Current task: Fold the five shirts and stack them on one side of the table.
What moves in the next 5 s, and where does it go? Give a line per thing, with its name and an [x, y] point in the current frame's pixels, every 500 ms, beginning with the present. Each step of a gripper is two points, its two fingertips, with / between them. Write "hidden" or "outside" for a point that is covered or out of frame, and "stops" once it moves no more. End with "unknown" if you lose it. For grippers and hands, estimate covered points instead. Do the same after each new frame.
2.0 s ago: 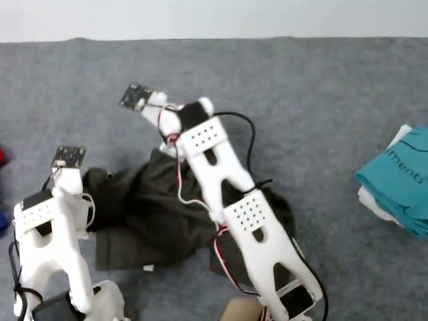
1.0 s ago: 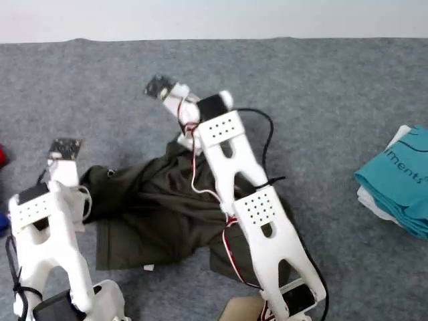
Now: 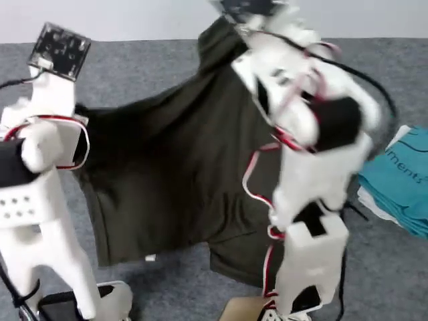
dark olive T-shirt: [190, 167] [208, 171] [224, 173] [228, 164] [230, 154] [236, 179] [246, 171] [252, 149] [240, 153] [237, 147] [232, 137]
left gripper: [68, 115]/[77, 117] [32, 92]/[37, 92] [0, 72]/[2, 71] [0, 71]/[1, 69] [0, 68]/[0, 67] [0, 109]/[0, 108] [30, 127]/[43, 128] [85, 100]/[94, 101] [106, 94]/[114, 96] [120, 72]/[128, 74] [130, 50]/[137, 52]
right gripper: [233, 49]/[241, 43] [321, 91]/[332, 87] [400, 124]/[413, 123] [417, 103]/[422, 102] [427, 84]/[427, 84] [427, 82]/[427, 82] [404, 69]/[417, 69] [346, 50]/[357, 48] [313, 67]/[322, 64] [310, 66]/[319, 63] [305, 45]/[313, 42]

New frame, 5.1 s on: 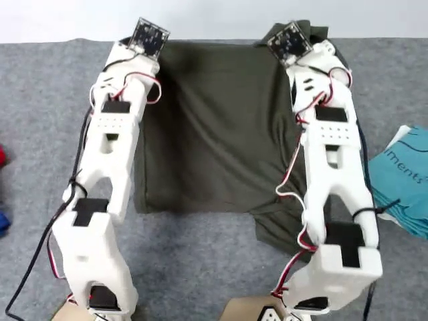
dark olive T-shirt: [231, 134] [232, 130] [234, 144] [237, 162] [237, 171] [238, 174] [236, 157] [234, 134] [235, 154] [235, 169] [233, 171]
left gripper: [133, 45]/[140, 47] [139, 45]/[146, 47] [146, 77]/[153, 80] [152, 128]/[157, 131] [144, 140]/[148, 143] [144, 162]/[146, 166] [144, 121]/[148, 124] [143, 62]/[149, 65] [144, 105]/[149, 108] [143, 148]/[145, 153] [140, 158]/[142, 165]
right gripper: [304, 39]/[311, 36] [302, 41]/[309, 38] [297, 72]/[304, 69] [296, 120]/[302, 117] [296, 151]/[301, 148] [297, 160]/[301, 157] [298, 121]/[304, 117] [300, 71]/[306, 67] [295, 114]/[301, 111] [287, 154]/[291, 150] [285, 162]/[290, 158]

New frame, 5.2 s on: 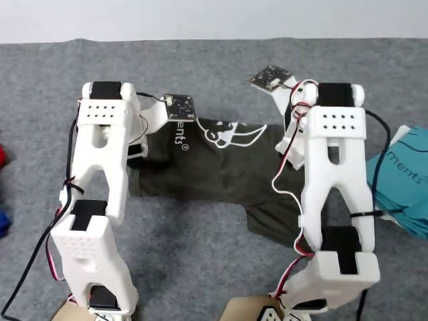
left gripper: [139, 160]/[140, 167] [136, 145]/[135, 162] [110, 133]/[120, 144] [75, 138]/[93, 143] [75, 154]/[93, 159] [77, 157]/[95, 161] [80, 161]/[97, 165] [80, 161]/[98, 165] [82, 161]/[99, 166] stops
right gripper: [286, 162]/[290, 159] [283, 166]/[291, 155] [277, 175]/[287, 160] [288, 177]/[298, 163] [294, 178]/[304, 165] [295, 177]/[302, 167] [296, 176]/[299, 171] [296, 175]/[300, 171] [298, 178]/[301, 173] [300, 180]/[303, 175] [302, 205]/[305, 200]

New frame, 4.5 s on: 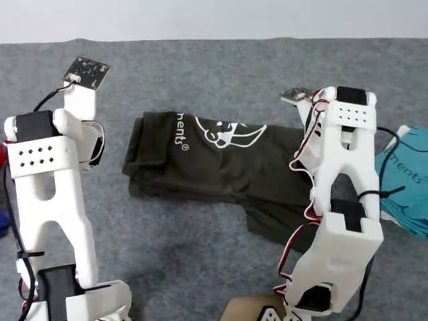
left gripper: [83, 161]/[100, 166] [85, 161]/[102, 166] [85, 161]/[102, 166] [81, 161]/[99, 166] [89, 161]/[107, 165] [109, 160]/[125, 166] [115, 162]/[128, 172] [122, 164]/[130, 178] [130, 163]/[136, 178] [139, 157]/[146, 167] [149, 151]/[156, 156]
right gripper: [300, 180]/[303, 175] [302, 205]/[305, 200] [309, 233]/[312, 229] [305, 236]/[313, 223] [302, 217]/[316, 207] [301, 184]/[318, 178] [296, 169]/[312, 163] [290, 153]/[305, 148] [286, 144]/[299, 139] [283, 144]/[293, 140] [281, 144]/[287, 141]

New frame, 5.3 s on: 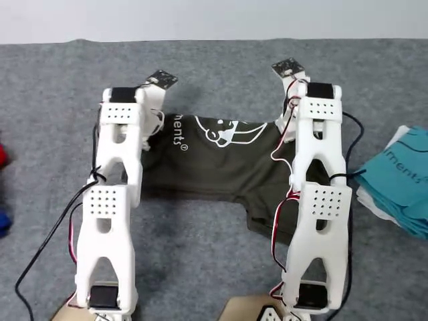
left gripper: [143, 150]/[148, 153] [134, 143]/[139, 146] [130, 137]/[138, 142] [130, 133]/[144, 141] [126, 128]/[144, 137] [123, 124]/[141, 129] [122, 136]/[140, 141] [124, 116]/[141, 122] [115, 101]/[133, 105] [86, 90]/[105, 91] [86, 105]/[105, 106]
right gripper: [281, 144]/[287, 141] [283, 137]/[289, 134] [281, 134]/[288, 131] [276, 136]/[286, 131] [271, 137]/[284, 130] [269, 137]/[282, 130] [269, 137]/[282, 130] [269, 137]/[282, 130] [270, 134]/[284, 127] [276, 165]/[289, 155] [269, 214]/[277, 200]

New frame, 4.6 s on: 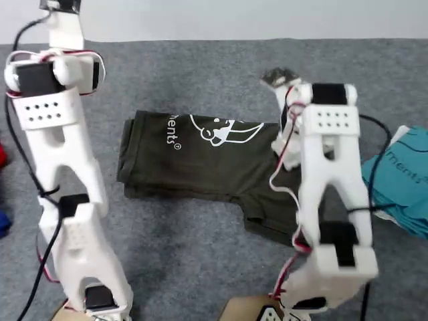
dark olive T-shirt: [228, 168] [228, 168] [228, 168] [228, 168] [228, 168] [228, 167] [227, 165] [226, 162] stops
left gripper: [80, 88]/[99, 89] [88, 109]/[106, 111] [95, 127]/[112, 129] [98, 131]/[115, 134] [98, 132]/[115, 135] [98, 132]/[115, 135] [98, 132]/[115, 135] [99, 134]/[115, 136] [100, 137]/[117, 139] [103, 139]/[119, 141] [111, 136]/[128, 140]
right gripper: [278, 173]/[290, 162] [267, 224]/[274, 209] [258, 262]/[261, 245] [258, 249]/[261, 234] [259, 239]/[262, 231] [262, 221]/[264, 217] [266, 190]/[269, 186] [265, 170]/[270, 165] [270, 162]/[277, 153] [274, 158]/[282, 146] [271, 178]/[279, 163]

